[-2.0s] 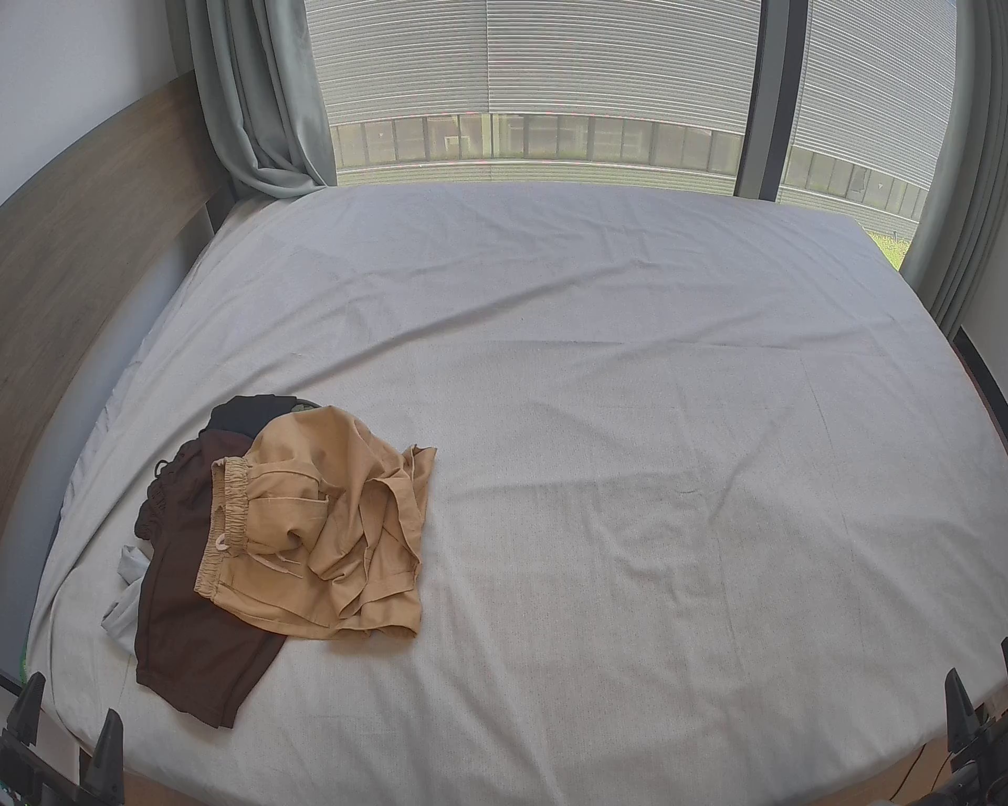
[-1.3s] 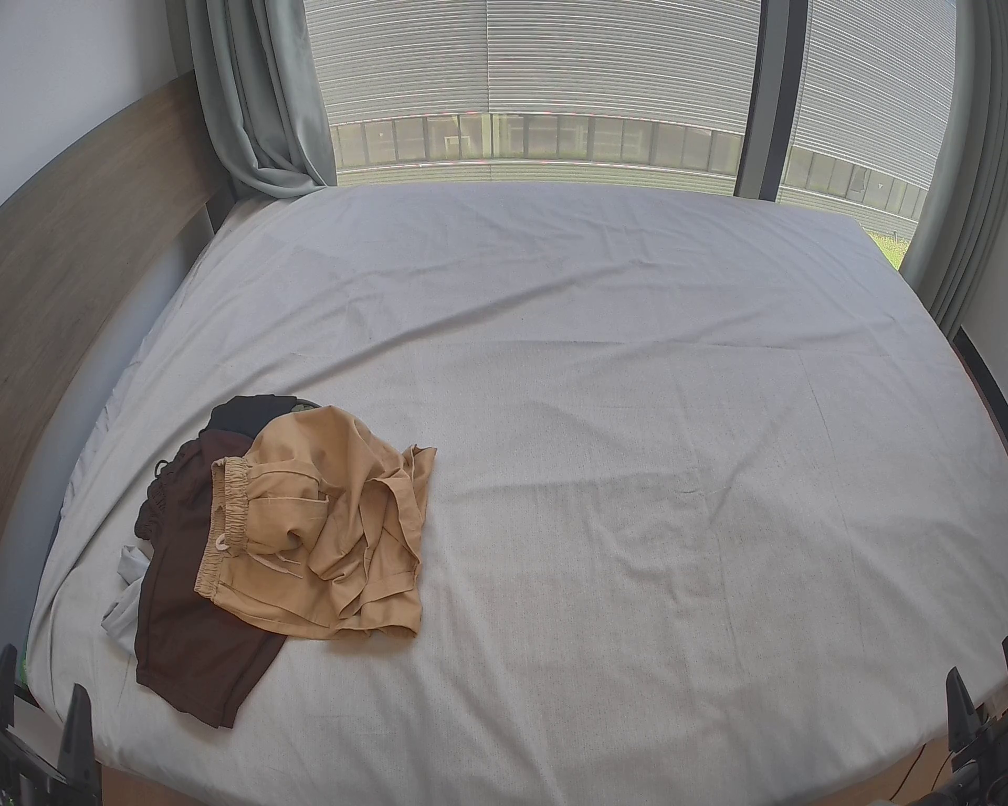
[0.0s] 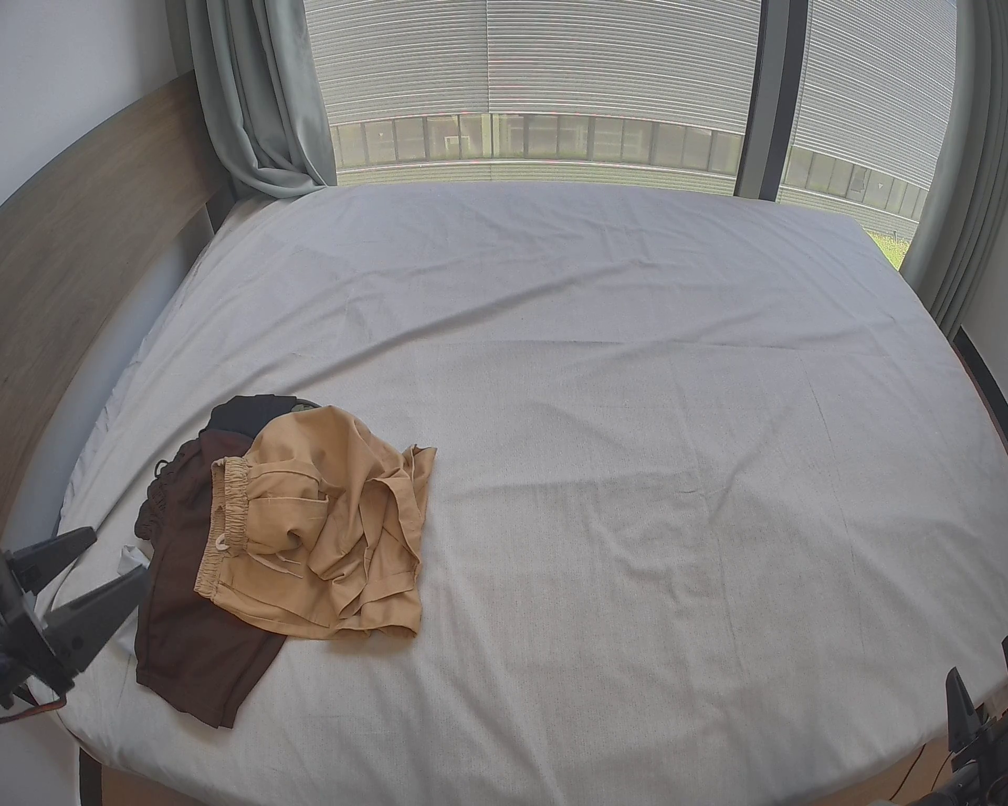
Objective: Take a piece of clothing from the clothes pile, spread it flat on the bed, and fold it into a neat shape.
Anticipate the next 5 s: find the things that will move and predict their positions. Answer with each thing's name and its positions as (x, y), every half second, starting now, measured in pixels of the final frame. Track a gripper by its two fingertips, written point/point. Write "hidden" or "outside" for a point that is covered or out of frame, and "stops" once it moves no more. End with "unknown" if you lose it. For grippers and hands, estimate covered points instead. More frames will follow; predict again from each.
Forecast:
robot's left gripper: (96, 525)/(146, 565) (158, 504)/(208, 533) (178, 467)/(225, 467) (191, 461)/(232, 454) (193, 475)/(228, 469) (197, 485)/(231, 478) (206, 493)/(239, 484) (216, 495)/(248, 487) (232, 495)/(261, 485) (248, 492)/(276, 483) (260, 488)/(288, 480)

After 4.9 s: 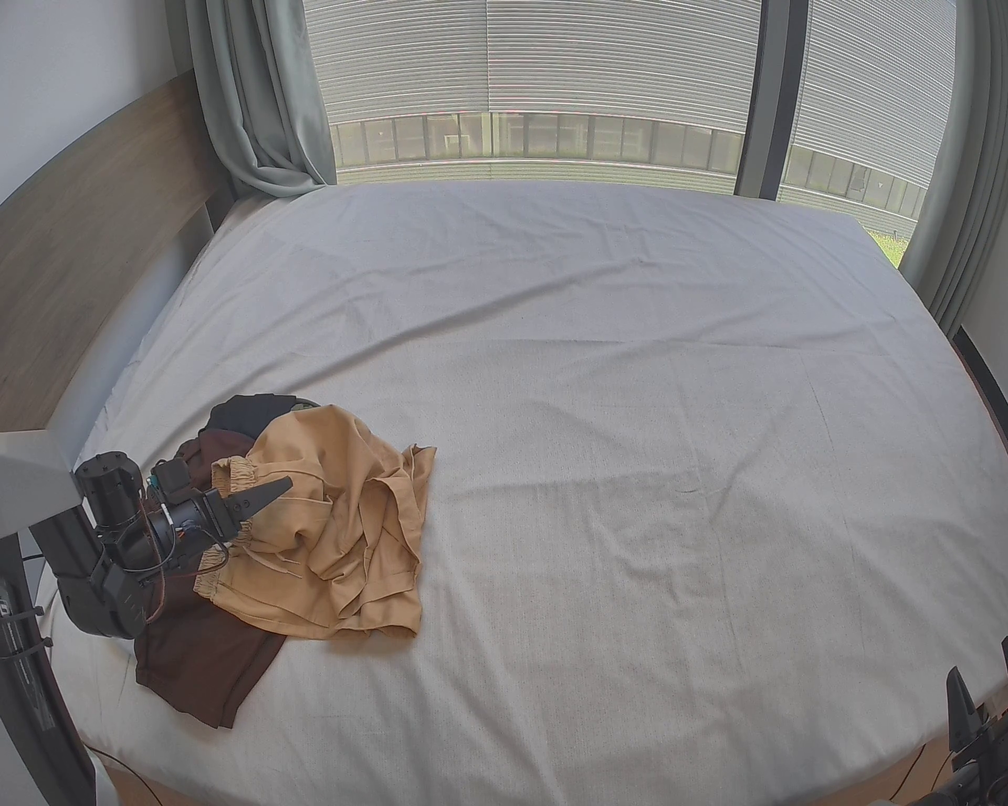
tan drawstring shorts: (320, 531) (320, 531) (321, 528) (322, 526) (324, 522) (332, 517) (344, 514) (367, 508) (399, 501) (426, 496) (473, 494)
robot's left gripper: (259, 490)/(288, 482) (268, 487)/(282, 483) (275, 483)/(277, 483) (278, 468)/(279, 467) (282, 455)/(284, 454) (298, 446)/(299, 444) (321, 408)/(322, 406) (367, 362)/(368, 359) (403, 346)/(404, 343) (435, 329)/(436, 324) (518, 309)/(520, 305)

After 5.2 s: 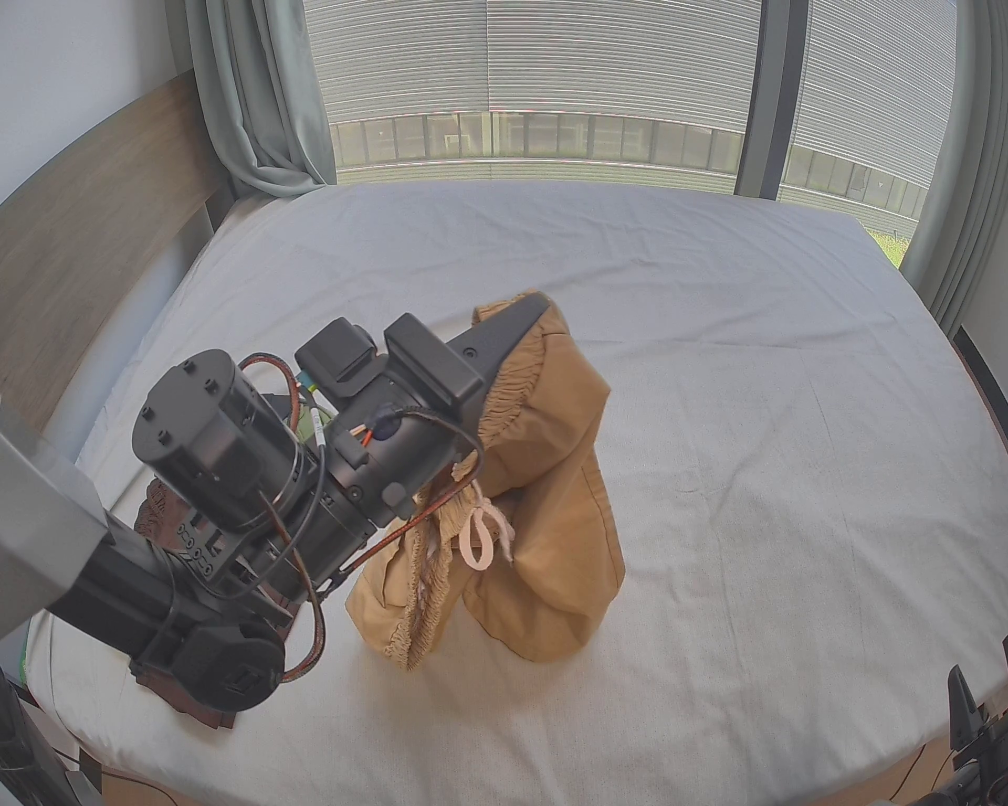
tan drawstring shorts: (498, 494) (583, 504) (591, 511) (598, 518) (586, 529) (542, 546) (507, 559) stops
robot's left gripper: (549, 301)/(550, 296) (662, 271)/(665, 265) (758, 235)/(760, 228) (709, 259)/(711, 252) (502, 334)/(503, 330) (415, 410)/(417, 406) (358, 441)/(360, 439) (351, 465)/(354, 464) stops
robot's right gripper: (959, 663)/(1007, 635) (959, 663)/(1007, 635) (959, 663)/(1007, 635) (959, 663)/(1007, 635) (959, 663)/(1007, 635) (959, 663)/outside (958, 664)/outside (957, 665)/(1007, 635) (961, 661)/outside outside (959, 418)/(971, 423)

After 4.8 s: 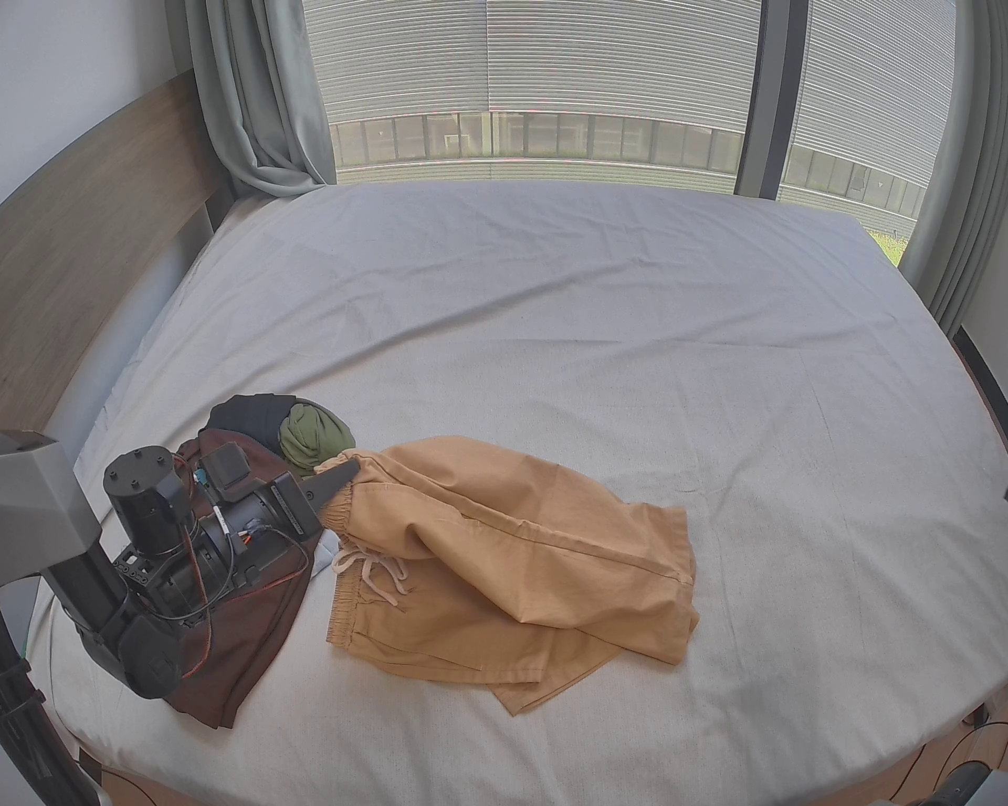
robot's left gripper: (352, 464)/(354, 463) (346, 463)/(348, 462) (335, 478)/(337, 476) (336, 486)/(339, 485) (336, 492)/(338, 491) (337, 496)/(339, 495) (331, 493)/(334, 492) (332, 493)/(334, 492) (322, 497)/(325, 496) stops
robot's right gripper: (1002, 466)/(1007, 460) (890, 370)/(915, 383) (822, 426)/(854, 439) (785, 438)/(817, 454) (737, 474)/(773, 492) (700, 501)/(734, 520) (679, 546)/(714, 565) (664, 569)/(699, 587) (650, 576)/(684, 596) (648, 564)/(681, 583) (657, 552)/(687, 572)

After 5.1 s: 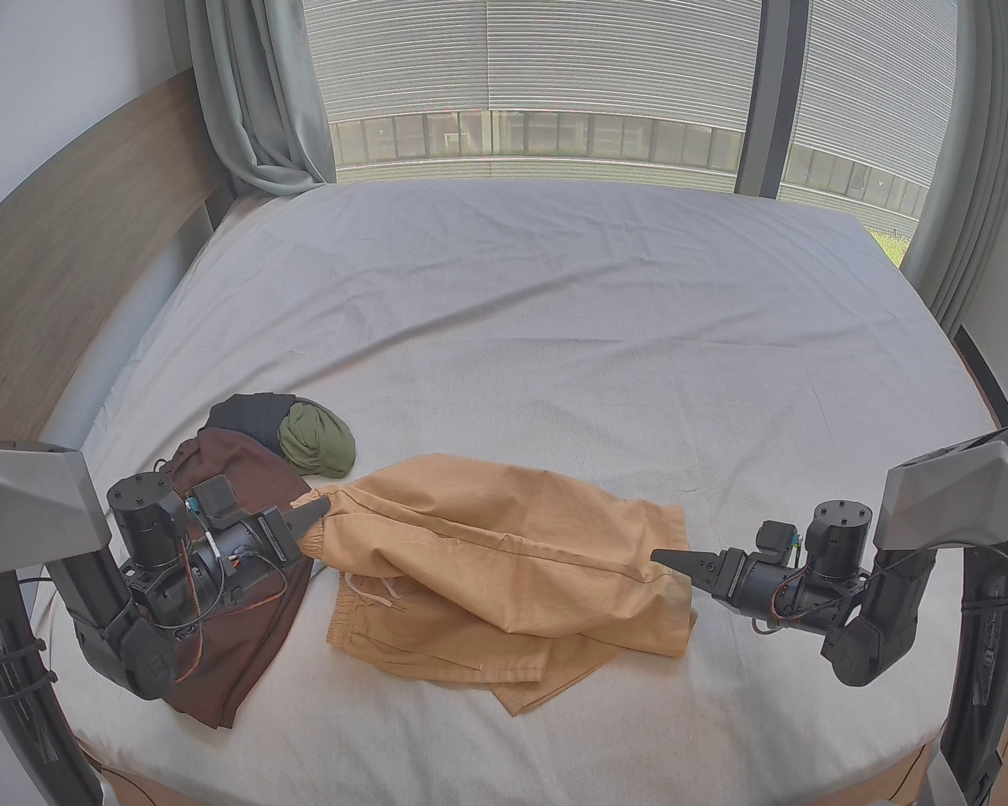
tan drawstring shorts: (502, 571) (502, 572) (503, 573) (504, 572) (504, 567) (504, 557) (503, 545) (504, 535) (506, 526) (509, 518) (511, 509)
robot's left gripper: (323, 501)/(326, 500) (322, 502)/(325, 501) (324, 504)/(327, 503) (326, 508)/(329, 507) (322, 490)/(325, 489) (306, 452)/(309, 451) (291, 424)/(294, 423) (282, 404)/(285, 403) stops
robot's right gripper: (655, 551)/(685, 571) (638, 556)/(669, 575) (651, 565)/(652, 566) (674, 563)/(675, 564) (682, 545)/(683, 546) (705, 501)/(706, 501) (723, 469)/(723, 469) (735, 448)/(735, 448) (753, 412)/(753, 413) (776, 385)/(776, 386) (780, 376)/(780, 378)

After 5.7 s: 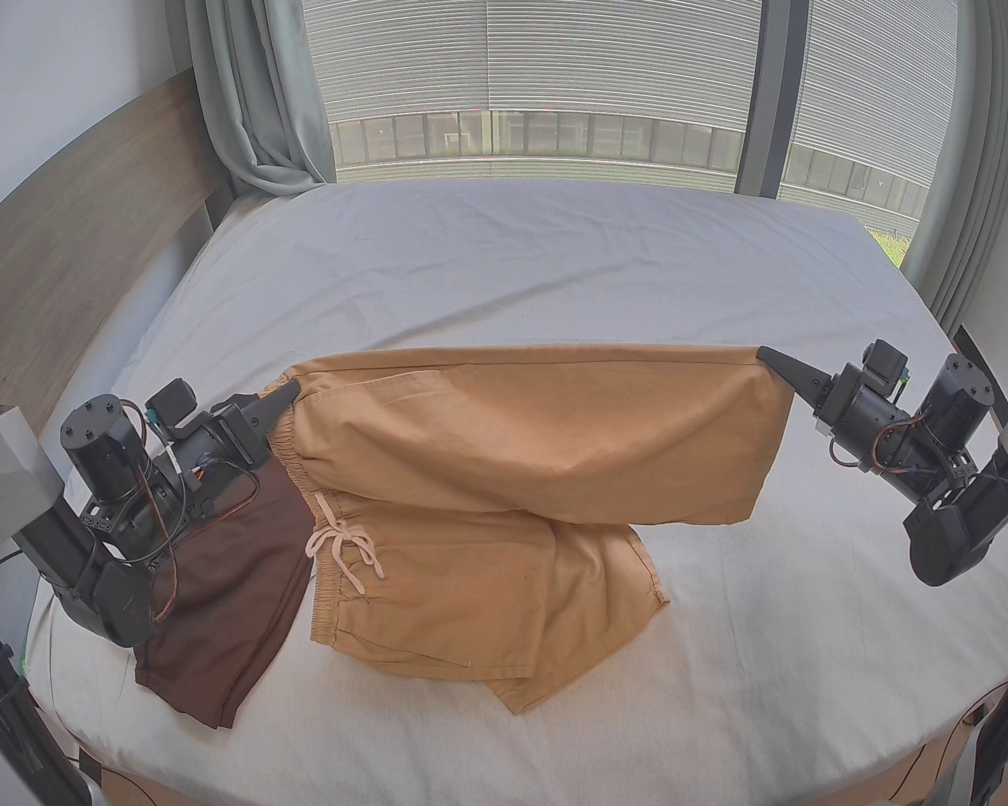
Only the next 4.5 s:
tan drawstring shorts: (515, 497) (511, 497) (508, 496) (503, 500) (500, 501) (498, 501) (492, 512) (487, 529) stops
robot's left gripper: (290, 384)/(293, 383) (293, 369)/(295, 367) (309, 368)/(311, 366) (323, 373)/(326, 372) (327, 372)/(329, 370) (331, 368)/(333, 367) (315, 379)/(351, 356) (306, 397)/(343, 371) (298, 446)/(334, 420) (273, 466)/(309, 450)
robot's right gripper: (762, 348)/(763, 349) (743, 341)/(744, 342) (728, 346)/(729, 347) (709, 351)/(710, 352) (693, 353)/(694, 354) (687, 355)/(689, 356) (682, 328)/(704, 351) (681, 350)/(706, 378) (670, 383)/(696, 406) (683, 417)/(709, 427)

